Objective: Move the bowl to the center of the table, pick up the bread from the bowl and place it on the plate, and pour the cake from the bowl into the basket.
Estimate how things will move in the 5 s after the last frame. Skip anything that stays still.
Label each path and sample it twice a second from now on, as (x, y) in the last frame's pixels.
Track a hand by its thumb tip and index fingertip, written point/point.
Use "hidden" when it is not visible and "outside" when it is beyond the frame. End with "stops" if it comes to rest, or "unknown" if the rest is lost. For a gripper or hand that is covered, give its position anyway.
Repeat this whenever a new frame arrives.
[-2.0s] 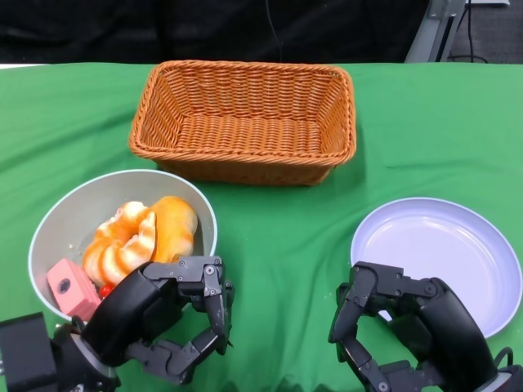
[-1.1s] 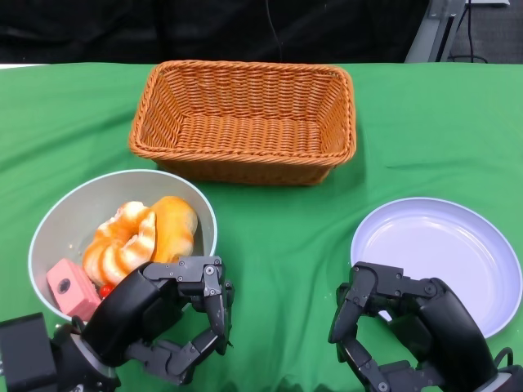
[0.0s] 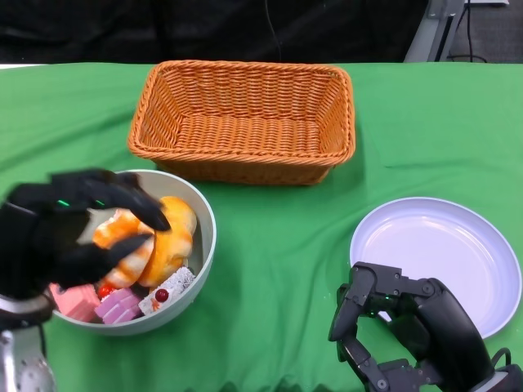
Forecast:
grey bowl: (123, 252) (123, 252) (123, 252) (123, 252) (123, 252) (123, 252) (123, 252) (123, 252) (124, 252) (131, 252) (148, 253)
striped ring bread: (119, 245) (119, 245) (119, 245) (119, 245) (119, 245) (119, 245) (119, 245) (119, 245) (120, 245) (128, 245) (145, 246)
golden bread: (165, 241) (165, 241) (165, 241) (165, 241) (165, 241) (165, 241) (165, 241) (165, 241) (166, 241) (175, 242) (191, 243)
salmon pink cake slice: (74, 290) (74, 290) (74, 290) (74, 290) (74, 290) (74, 290) (74, 290) (74, 290) (74, 290) (81, 290) (97, 290)
purple-pink cake slice: (119, 305) (119, 305) (119, 305) (119, 305) (119, 305) (119, 305) (119, 305) (119, 305) (119, 306) (126, 306) (141, 308)
white-topped chocolate cake slice: (168, 292) (168, 292) (168, 292) (168, 292) (168, 292) (168, 292) (168, 292) (168, 292) (168, 292) (174, 295) (190, 298)
yellow cake slice: hidden hidden hidden hidden hidden hidden hidden hidden hidden (169, 285) (184, 287)
left robot hand: (150, 237)/(167, 227) (65, 184)/(63, 100) (77, 195)/(62, 131) (72, 190)/(51, 134) (66, 190)/(45, 133) (51, 186)/(29, 129) (34, 181)/(11, 126) (39, 191)/(15, 142) (70, 201)/(46, 159) (87, 205)/(61, 159) (103, 206)/(77, 158)

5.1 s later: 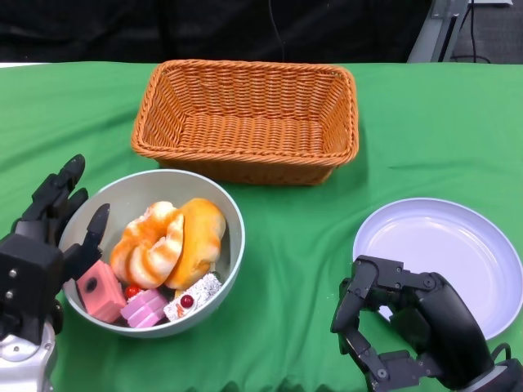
grey bowl: (151, 253) (189, 256) (223, 261) (251, 270) (259, 275) stops
striped ring bread: (148, 246) (185, 248) (217, 253) (242, 261) (250, 265) stops
golden bread: (194, 243) (230, 247) (262, 254) (287, 264) (295, 269) stops
salmon pink cake slice: (100, 290) (136, 291) (167, 293) (191, 297) (198, 301) stops
purple-pink cake slice: (144, 308) (179, 311) (209, 317) (232, 326) (240, 331) stops
white-topped chocolate cake slice: (193, 298) (228, 304) (260, 312) (284, 325) (294, 330) stops
yellow cake slice: (187, 287) (222, 293) (251, 300) (274, 310) (282, 314) stops
left robot hand: (106, 206)/(80, 158) (143, 206)/(117, 156) (173, 208)/(143, 154) (196, 214)/(174, 156) (200, 217)/(181, 157) (171, 198)/(166, 152) (154, 190)/(163, 164) (149, 190)/(163, 181) (150, 185)/(166, 176) (145, 175)/(159, 167) (143, 172)/(158, 164)
right robot hand: (342, 329)/(335, 330) (342, 330)/(334, 331) (342, 330)/(334, 331) (342, 330)/(334, 332) (344, 329)/(337, 330) (356, 326)/(347, 326) (354, 315)/(329, 298) (340, 299)/(294, 255) (324, 277)/(276, 230) (316, 285)/(270, 244) (295, 287)/(251, 246)

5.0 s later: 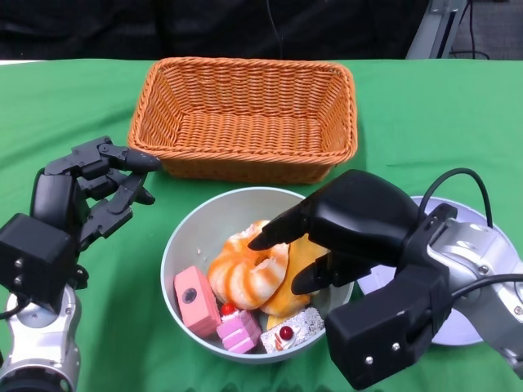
grey bowl: (258, 275) (258, 275) (258, 275) (258, 275) (254, 271) (250, 270) (247, 274) stops
striped ring bread: (249, 265) (249, 265) (249, 265) (249, 265) (244, 261) (239, 262) (237, 269) (235, 255) (233, 235) (238, 225) (244, 215)
golden bread: (294, 269) (294, 269) (294, 269) (294, 269) (289, 268) (283, 269) (280, 273) stops
salmon pink cake slice: (197, 301) (197, 301) (197, 301) (197, 301) (193, 297) (189, 297) (186, 301) (184, 292) (183, 279) (187, 280) (191, 281)
purple-pink cake slice: (239, 331) (239, 331) (239, 331) (239, 331) (235, 326) (230, 325) (227, 330) (222, 328) (216, 324) (216, 321) (216, 319)
white-topped chocolate cake slice: (293, 330) (293, 330) (293, 330) (293, 330) (288, 325) (283, 325) (281, 330) stops
left robot hand: (143, 172)/(158, 164) (143, 171)/(158, 162) (133, 164)/(147, 156) (114, 156)/(127, 147) (114, 153)/(129, 144) (114, 151)/(131, 142) (113, 150)/(132, 141) (114, 152)/(132, 143) (116, 154)/(132, 145) (115, 156)/(129, 148) (114, 158)/(127, 150)
right robot hand: (295, 287)/(251, 246) (284, 287)/(240, 242) (275, 295)/(228, 238) (272, 301)/(228, 242) (263, 299)/(225, 238) (254, 297)/(221, 244) (248, 297)/(222, 259) (245, 273)/(222, 244) (244, 243)/(221, 220) (252, 231)/(231, 207) (261, 219)/(241, 193)

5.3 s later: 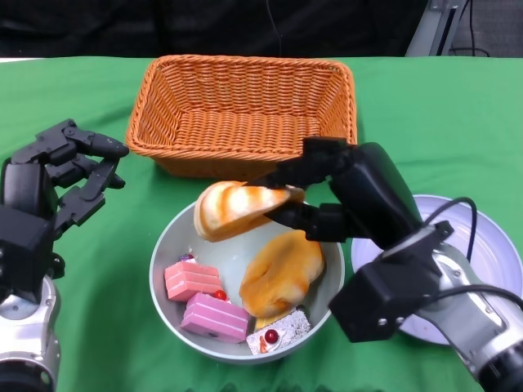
striped ring bread: (247, 209) (300, 195) (350, 187) (391, 201) (425, 217) (431, 245) (427, 264) (425, 272) (417, 266) (413, 259) (424, 246)
right robot hand: (266, 212)/(247, 185) (320, 198)/(306, 167) (371, 188)/(363, 155) (411, 199)/(410, 164) (444, 213)/(449, 177) (448, 239)/(453, 203) (442, 258)/(447, 221) (443, 268)/(443, 227) (446, 266)/(432, 220) (445, 268)/(432, 208) (423, 261)/(415, 178)

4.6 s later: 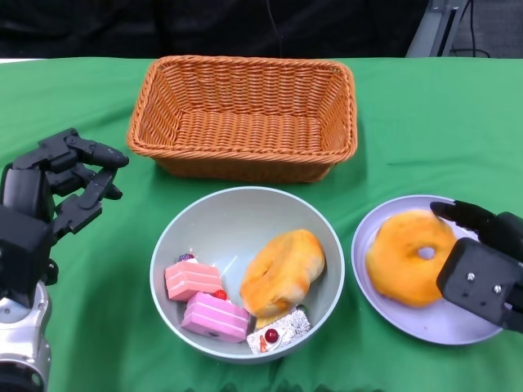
striped ring bread: (412, 258) (427, 243) stops
white-topped chocolate cake slice: (279, 332) (279, 332) (279, 332) (279, 332) (279, 332) (279, 332) (279, 332) (279, 333) (284, 335) stops
left robot hand: (114, 168)/(127, 161) (114, 167)/(127, 159) (117, 168)/(131, 161) (119, 169)/(133, 162) (127, 166)/(141, 160) (135, 167)/(150, 160) (136, 164)/(152, 156) (137, 161)/(153, 154) (139, 160)/(156, 152) (141, 158)/(159, 151) (142, 157)/(159, 148)
right robot hand: (445, 268)/(432, 206) (417, 260)/(411, 171) (389, 273)/(368, 185) (357, 269)/(320, 194) (325, 277)/(281, 217) (327, 290)/(277, 238) (330, 299)/(277, 252) (319, 294)/(268, 247) (315, 297)/(269, 254) (312, 301)/(269, 260) (306, 302)/(262, 266)

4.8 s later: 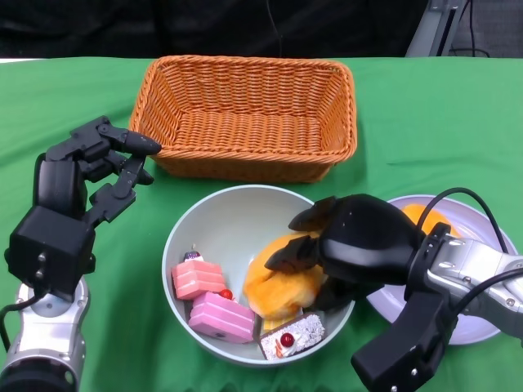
grey bowl: (260, 276) (253, 277) (246, 278) stops
golden bread: (287, 275) (278, 276) (270, 276) (266, 265) (263, 244) (270, 224) (307, 197) (348, 179) (394, 186) (439, 194) (445, 214)
salmon pink cake slice: (199, 279) (194, 284) (190, 288) stops
white-topped chocolate cake slice: (292, 336) (280, 334) (270, 331) (264, 330) (259, 328) (266, 328) stops
left robot hand: (141, 157)/(159, 149) (142, 157)/(160, 148) (142, 157)/(161, 148) (140, 157)/(159, 149) (136, 159)/(155, 151) (132, 161)/(150, 153) (130, 162)/(146, 154) (126, 163)/(141, 155) (124, 165)/(139, 158) (121, 168)/(137, 161) (121, 169)/(136, 162)
right robot hand: (311, 303)/(267, 265) (298, 301)/(254, 269) (288, 299)/(243, 272) (280, 289)/(240, 261) (273, 271)/(239, 242) (279, 253)/(248, 220) (312, 231)/(291, 191) (352, 218)/(337, 174) (391, 219)/(383, 177) (430, 220)/(430, 179) (433, 236)/(433, 197)

